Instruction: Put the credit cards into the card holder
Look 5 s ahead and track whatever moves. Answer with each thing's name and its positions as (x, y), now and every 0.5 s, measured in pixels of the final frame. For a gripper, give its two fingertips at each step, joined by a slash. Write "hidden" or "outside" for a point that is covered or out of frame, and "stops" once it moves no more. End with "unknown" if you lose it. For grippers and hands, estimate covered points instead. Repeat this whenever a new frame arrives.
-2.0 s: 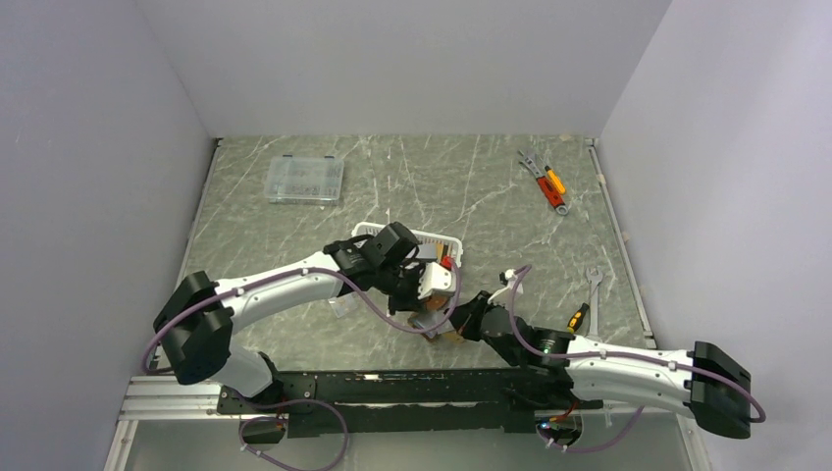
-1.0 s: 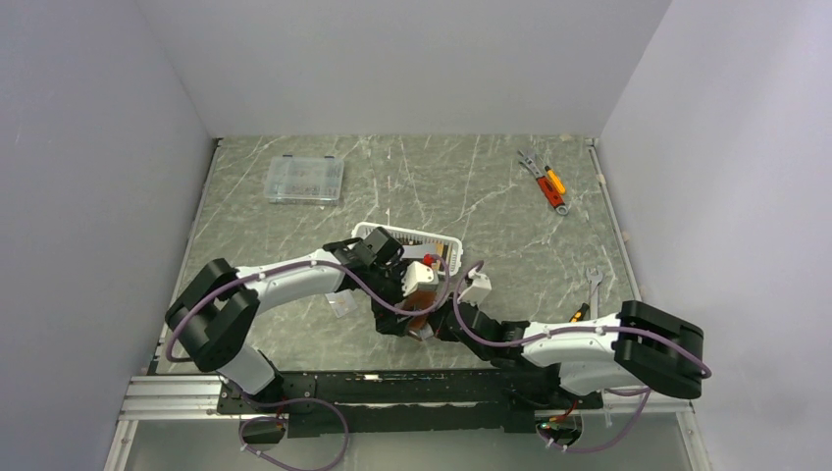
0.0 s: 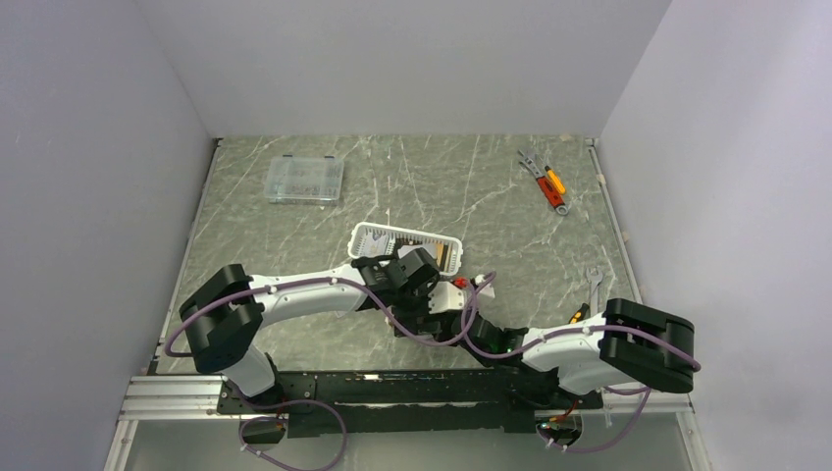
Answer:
silver credit card: hidden hidden (426, 323) (426, 323) (427, 324) (431, 325) (439, 330) (436, 331) (435, 337) (425, 331) (414, 323)
robot's left gripper: (414, 290)/(416, 328) (384, 273)/(392, 309) (389, 280)/(400, 309) (392, 292)/(401, 311) (392, 296)/(392, 297) (391, 298)/(391, 298) (386, 314)/(386, 314) (385, 307)/(385, 307) stops
robot's right gripper: (426, 319)/(426, 319) (427, 320)/(427, 320) (429, 321)/(429, 321) (429, 320)/(429, 320) (429, 320)/(429, 320) (430, 321)/(430, 321) (442, 321)/(442, 321) (437, 329)/(437, 329) (437, 336)/(437, 336) (428, 333)/(428, 333) (412, 321)/(412, 321)

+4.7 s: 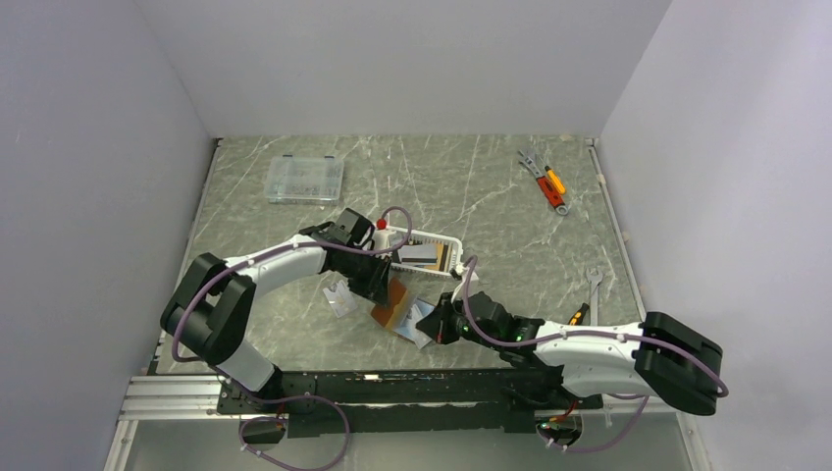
silver credit card: (419, 325) (409, 322) (405, 320) (408, 320) (422, 329) (434, 340) stops
robot's right gripper: (417, 323)/(418, 323) (408, 322)/(408, 321) (402, 319)/(402, 319) (401, 318)/(402, 318) (430, 327)/(430, 327) (436, 338)/(436, 338) stops

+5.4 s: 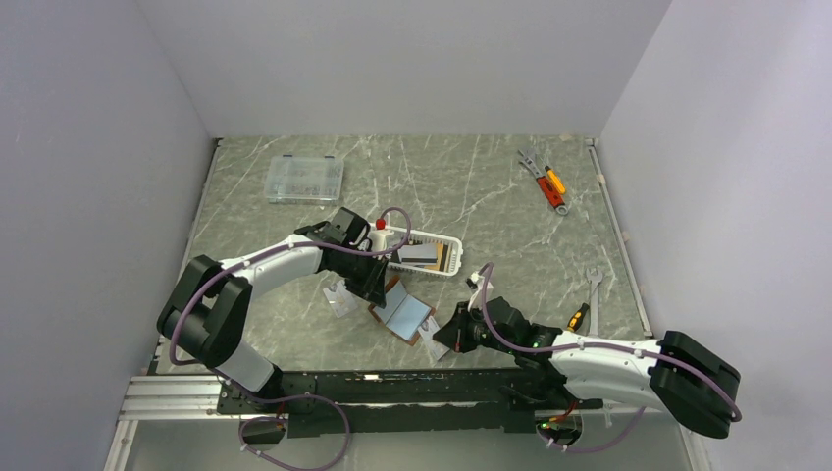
silver credit card: (433, 338) (432, 338) (432, 337) (431, 337) (429, 336) (427, 333) (424, 327) (414, 321) (404, 315) (405, 318) (407, 321)
robot's left gripper: (383, 304)/(385, 305) (383, 303)/(385, 305) (382, 303)/(385, 304) (382, 302)/(384, 303) (382, 301)/(384, 302) (382, 301)/(384, 303) (382, 301)/(384, 302) (378, 299)/(384, 302) (369, 293)/(380, 297) (369, 299)/(370, 300) (371, 319)/(378, 321)
robot's right gripper: (434, 334)/(434, 334) (434, 334)/(434, 334) (433, 334)/(433, 334) (432, 333)/(432, 333) (430, 333)/(430, 333) (426, 329)/(427, 329) (423, 324)/(423, 323) (409, 314)/(409, 314) (403, 314)/(403, 314) (400, 314)/(400, 314) (407, 319)/(407, 319)

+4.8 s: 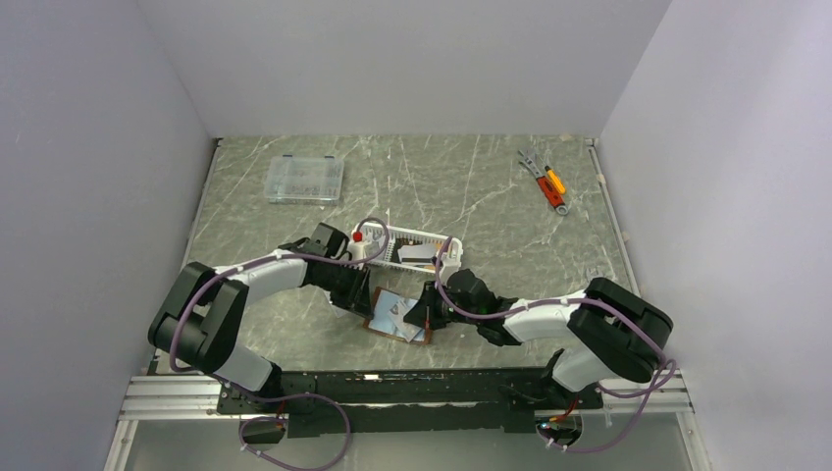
robot's left gripper: (369, 315)/(373, 316) (373, 315)/(381, 318) (378, 295)/(382, 307) (374, 323)/(371, 332) (381, 335)/(380, 339) stops
robot's right gripper: (405, 318)/(405, 317) (412, 320)/(412, 320) (414, 321)/(414, 321) (416, 320)/(416, 320) (425, 315)/(425, 315) (426, 309)/(426, 309) (417, 313)/(417, 313) (416, 310)/(416, 310) (413, 309)/(413, 309) (415, 315)/(420, 316) (422, 313)/(432, 314)

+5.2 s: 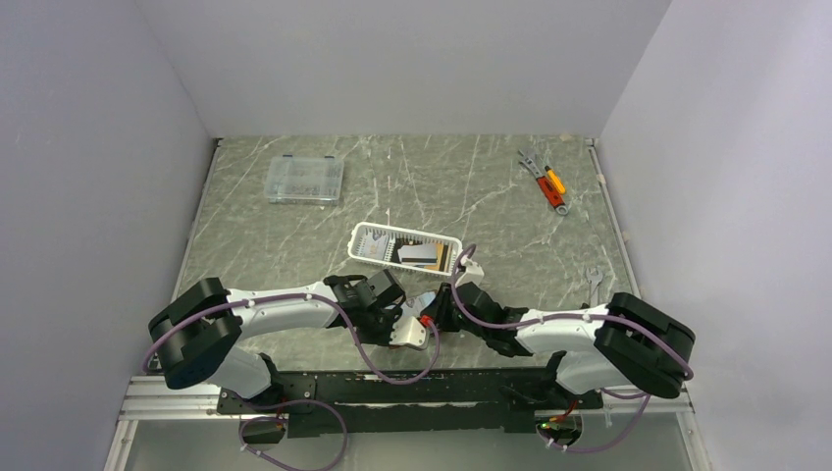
robot's left gripper: (382, 341)/(382, 341) (382, 341)/(382, 341) (374, 340)/(374, 340) (394, 317)/(394, 317) (384, 328)/(384, 328) stops

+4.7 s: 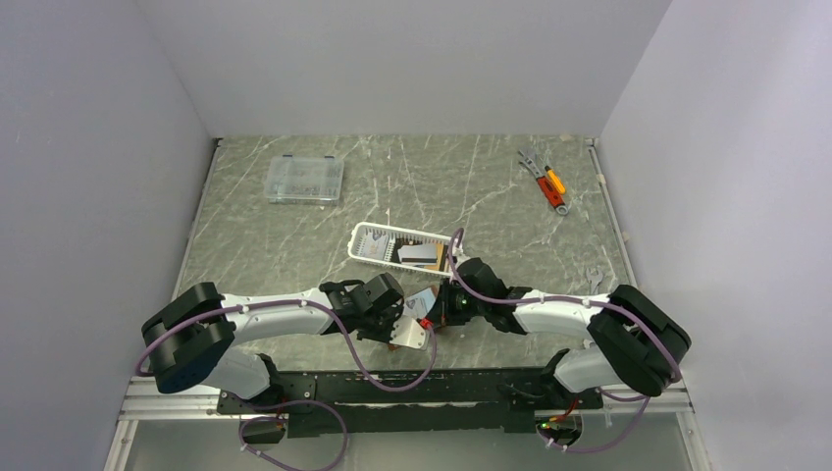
robot's left gripper: (384, 328)/(384, 328) (384, 328)/(384, 328) (384, 328)/(384, 328) (381, 325)/(381, 325) (381, 324)/(381, 324) (381, 324)/(381, 324) (381, 324)/(381, 324) (378, 295)/(378, 295) (372, 259)/(372, 259) (389, 247)/(389, 247) (392, 246)/(392, 246)
robot's right gripper: (426, 319)/(427, 319) (422, 319)/(422, 319) (411, 323)/(413, 323) (416, 313)/(421, 313) (409, 319)/(409, 319) (416, 318)/(417, 318) (411, 323)/(411, 323) (420, 302)/(426, 302) (412, 235)/(428, 236) (419, 245)/(437, 245) (422, 249)/(441, 250)

